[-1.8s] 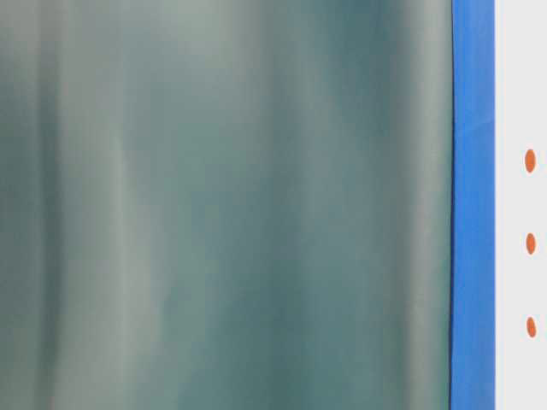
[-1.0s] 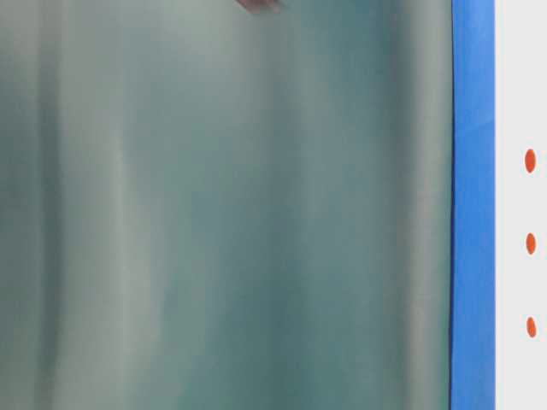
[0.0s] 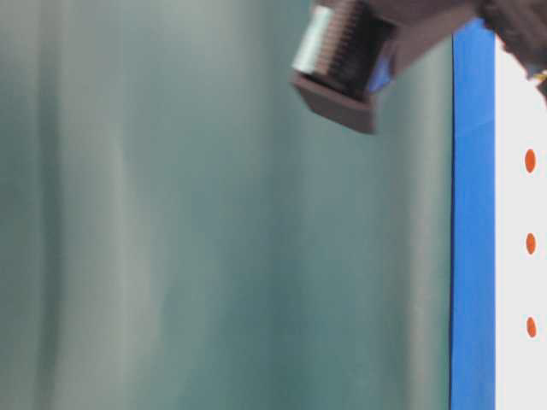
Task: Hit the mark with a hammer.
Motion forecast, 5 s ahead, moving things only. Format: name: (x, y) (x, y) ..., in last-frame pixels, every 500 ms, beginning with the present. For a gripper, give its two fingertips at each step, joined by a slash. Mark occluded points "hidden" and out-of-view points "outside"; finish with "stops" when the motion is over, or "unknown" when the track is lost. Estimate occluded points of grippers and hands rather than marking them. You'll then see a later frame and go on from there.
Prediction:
wooden mallet: hidden hidden (545, 376) (466, 316) (401, 299) (356, 289) (268, 278) (259, 278) (252, 278) (255, 278) (260, 278)
robot's left gripper: outside outside outside outside outside outside outside outside outside outside (212, 362)/(153, 383)
robot's right gripper: outside outside outside (434, 190)/(437, 194) (391, 216)/(390, 215) (349, 218)/(346, 217) (270, 239)/(259, 239) (254, 241)/(241, 240) (253, 242)/(240, 241) (253, 241)/(240, 241) (260, 240)/(247, 240)

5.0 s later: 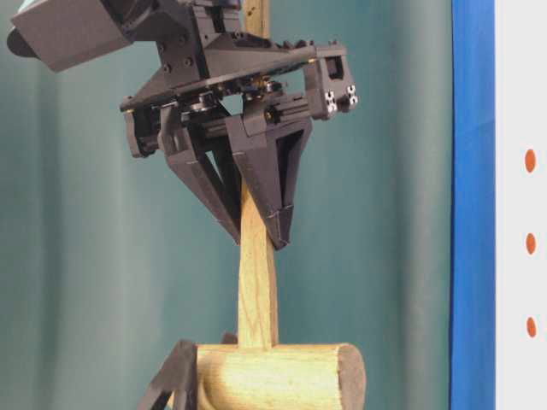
wooden mallet: (260, 278) (261, 278) (268, 278) (286, 277) (304, 276) (319, 275) (317, 275) (320, 274) (321, 237) (321, 206) (325, 197)
robot's left gripper: (212, 362)/(153, 383) (218, 350)/(186, 357) (221, 350)/(191, 357) (241, 354)/(231, 364) (234, 355)/(245, 371) (234, 356)/(245, 373) (234, 357)/(245, 373) (235, 355)/(240, 377) (236, 384)/outside outside outside
robot's right gripper: (260, 240)/(247, 240) (261, 240)/(248, 240) (278, 238)/(266, 238) (337, 215)/(276, 222) (306, 201)/(280, 202) (369, 230)/(343, 222) (352, 227)/(350, 226) (353, 227)/(351, 226) (353, 172)/(351, 171) (357, 108)/(357, 109) (355, 117)/(355, 117)

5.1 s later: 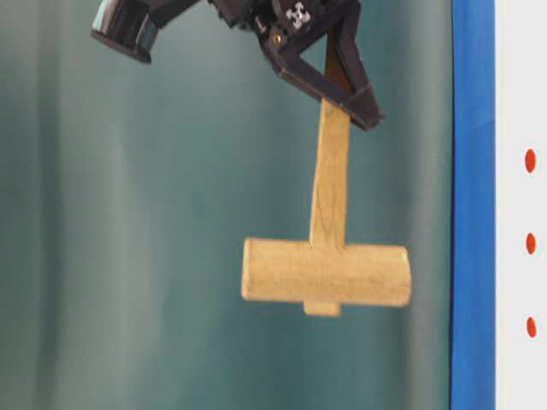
wooden mallet: (329, 204) (334, 246) (457, 241) (361, 197) (349, 179) (430, 182) (341, 143) (408, 113) (422, 114) (369, 133) (362, 183)
robot's right gripper: (359, 124)/(359, 123) (360, 186)/(359, 185) (500, 174)/(498, 172) (378, 146)/(377, 145) (367, 93)/(367, 93) (493, 97)/(491, 96) (359, 60)/(358, 60) (413, 19)/(412, 20) (465, 12)/(463, 12) (400, 23)/(400, 23) (397, 165)/(396, 164)

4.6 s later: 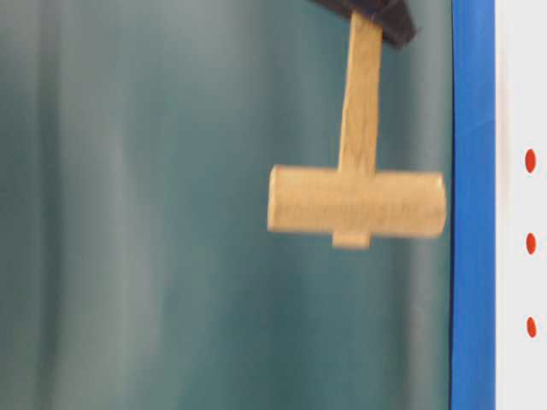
wooden mallet: (358, 137) (364, 195) (369, 254) (370, 266) (370, 267) (378, 271) (391, 277) (394, 278) (393, 278) (383, 290) (382, 290)
robot's left gripper: outside outside outside (290, 335)/(296, 355) (304, 336)/(306, 345) (303, 335)/(305, 345) (308, 337)/(306, 345) (339, 356)/(302, 347) (354, 371)/(298, 352) (345, 375)/(284, 357) (341, 374)/(279, 357)
robot's right gripper: (395, 41)/(395, 42) (399, 184)/(398, 184) (398, 195)/(397, 194) (398, 195)/(397, 194) (397, 195)/(396, 195) (401, 193)/(400, 193) (404, 197)/(394, 191) (385, 208)/(356, 203) (399, 209)/(357, 208) (438, 212)/(424, 212) (442, 210)/(432, 210)

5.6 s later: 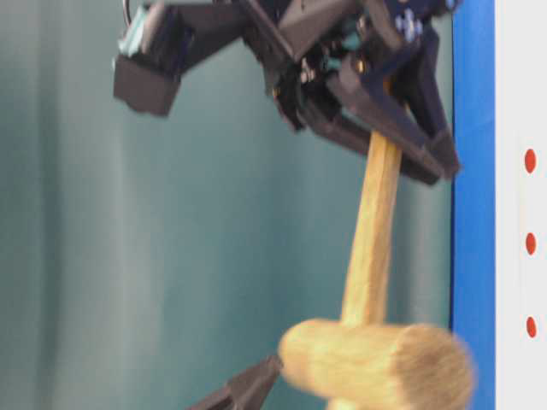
wooden mallet: (373, 275) (379, 221) (432, 244) (486, 267) (540, 290) hidden hidden hidden hidden hidden hidden
robot's left gripper: (338, 403)/(232, 378) outside outside outside outside outside outside outside outside outside outside
robot's right gripper: (432, 181)/(424, 182) (425, 100)/(418, 104) (448, 89)/(443, 93) outside outside outside outside outside outside (470, 212)/(447, 197) (388, 186)/(386, 169)

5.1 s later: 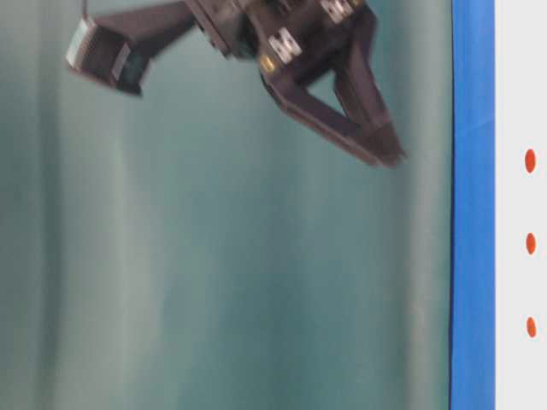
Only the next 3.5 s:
robot's right gripper: (373, 168)/(374, 156) (249, 0)/(272, 23) outside outside outside stops

